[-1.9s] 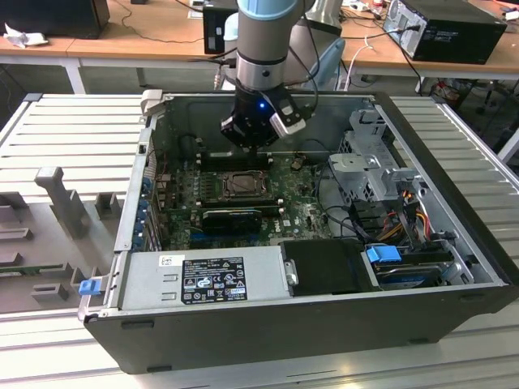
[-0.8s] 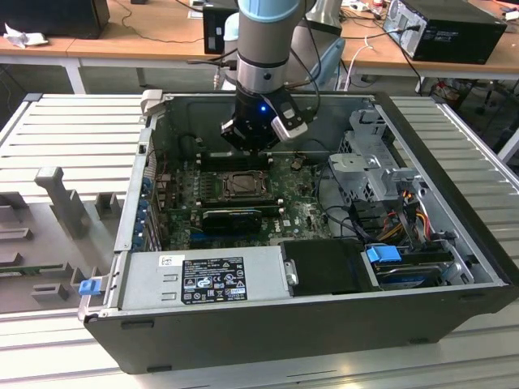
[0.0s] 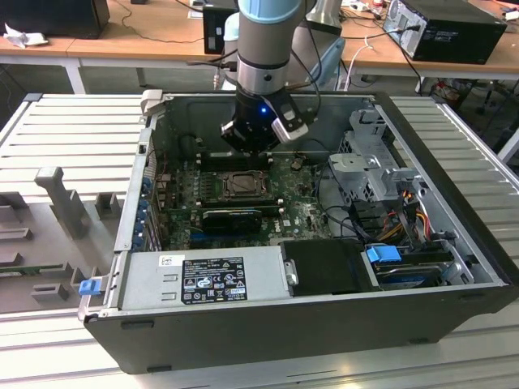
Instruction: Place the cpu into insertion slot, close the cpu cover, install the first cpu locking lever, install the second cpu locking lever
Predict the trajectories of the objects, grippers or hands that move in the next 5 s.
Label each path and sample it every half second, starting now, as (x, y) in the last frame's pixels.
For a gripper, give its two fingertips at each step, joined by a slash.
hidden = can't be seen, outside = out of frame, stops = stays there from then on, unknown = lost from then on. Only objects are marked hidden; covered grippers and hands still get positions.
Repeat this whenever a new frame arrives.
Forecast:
gripper: (252, 166)/(252, 166) (253, 168)/(252, 168) (253, 170)/(253, 170) (253, 171)/(253, 171) (254, 166)/(254, 166) (256, 177)/(256, 178) (257, 184)/(256, 184) (256, 181)/(256, 181) (254, 188)/(254, 188) (245, 191)/(245, 191) (238, 191)/(237, 191)

